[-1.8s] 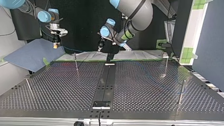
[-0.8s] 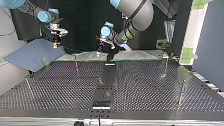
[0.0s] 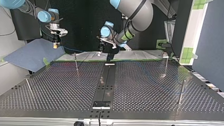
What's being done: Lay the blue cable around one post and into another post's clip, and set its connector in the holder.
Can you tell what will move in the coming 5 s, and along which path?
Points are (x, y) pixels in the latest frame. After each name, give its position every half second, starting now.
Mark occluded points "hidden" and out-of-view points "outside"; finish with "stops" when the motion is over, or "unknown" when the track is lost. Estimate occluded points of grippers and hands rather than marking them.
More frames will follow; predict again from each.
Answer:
robot's left gripper: (99, 54) (102, 56) (102, 59) (102, 59) (102, 59) (101, 59) (98, 59) (98, 58) stops

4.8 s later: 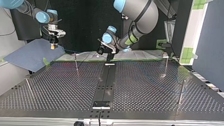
robot's right gripper: (54, 47) (54, 47) (54, 47) (54, 47) (54, 47) (54, 47) (55, 47) (54, 47) (53, 47) (51, 46) (48, 46)

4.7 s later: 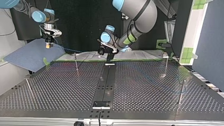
blue cable with connector: (134, 64) (133, 66) (132, 67) (131, 68) stops
robot's left gripper: (100, 57) (94, 55) (90, 55) (90, 55) (89, 55) (89, 56) (88, 55) (89, 54) stops
robot's right gripper: (49, 46) (47, 47) (46, 49) (44, 50) (44, 50) (41, 51) stops

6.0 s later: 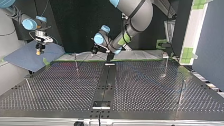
robot's left gripper: (92, 55) (93, 56) (93, 58) (93, 58) (88, 53) (87, 47) (83, 47) (82, 47) (86, 48) (87, 49) (88, 49)
robot's right gripper: (40, 52) (40, 53) (40, 54) (41, 54) (44, 54) (47, 54) stops

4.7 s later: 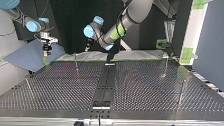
blue cable with connector: (132, 64) (132, 64) (132, 64) (132, 64) (132, 64) (132, 64) (132, 64) (132, 64) (132, 64) (131, 65) (128, 68)
robot's left gripper: (87, 49) (88, 49) (88, 51) (89, 53) (92, 52) (96, 52) (101, 48) (108, 49) (119, 48) (123, 40) (128, 32)
robot's right gripper: (47, 54) (48, 54) (47, 54) (48, 54) (48, 54) (49, 54) (49, 54) (50, 55) (49, 56) (46, 58) (42, 65)

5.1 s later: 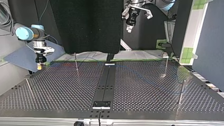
blue cable with connector: (128, 68) (128, 68) (125, 70) (122, 71) stops
robot's left gripper: (128, 31) (131, 31) (132, 33) (134, 34) (135, 34) (136, 34) (138, 34) (138, 34) stops
robot's right gripper: (42, 67) (45, 68) (36, 72) (28, 71) (22, 71) (26, 70) (29, 72) (28, 72) (27, 73) (28, 74) (29, 74)

